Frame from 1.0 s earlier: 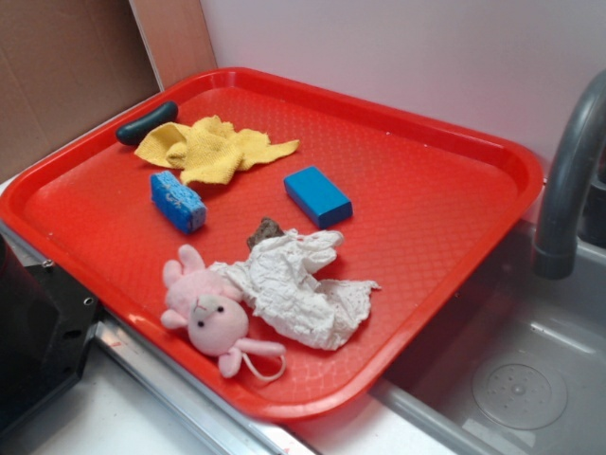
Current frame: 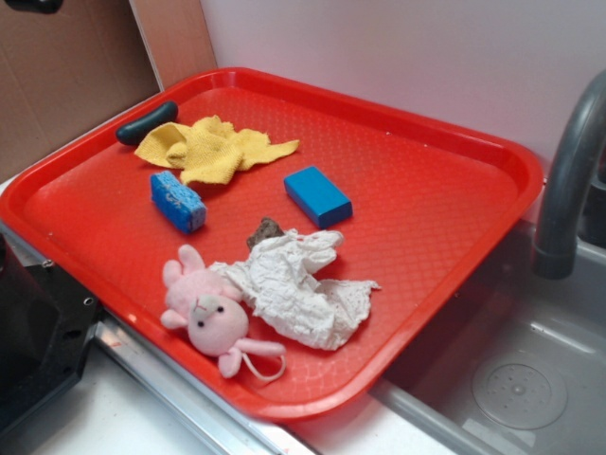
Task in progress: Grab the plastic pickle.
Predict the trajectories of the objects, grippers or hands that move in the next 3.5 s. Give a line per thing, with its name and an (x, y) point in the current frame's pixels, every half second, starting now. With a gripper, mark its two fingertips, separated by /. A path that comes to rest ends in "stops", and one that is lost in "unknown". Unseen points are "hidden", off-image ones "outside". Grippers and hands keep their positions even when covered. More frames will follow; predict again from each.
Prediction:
dark green plastic pickle: (147, 123) (147, 123) (147, 123) (153, 126) (159, 128) (152, 123) (105, 86) (44, 0)
robot's right gripper: (2, 11)/(61, 23) (5, 11)/(63, 22) (99, 76)/(143, 79) (148, 112)/(189, 117) (178, 135)/(215, 143) (189, 138)/(212, 143) (140, 83)/(167, 85) outside

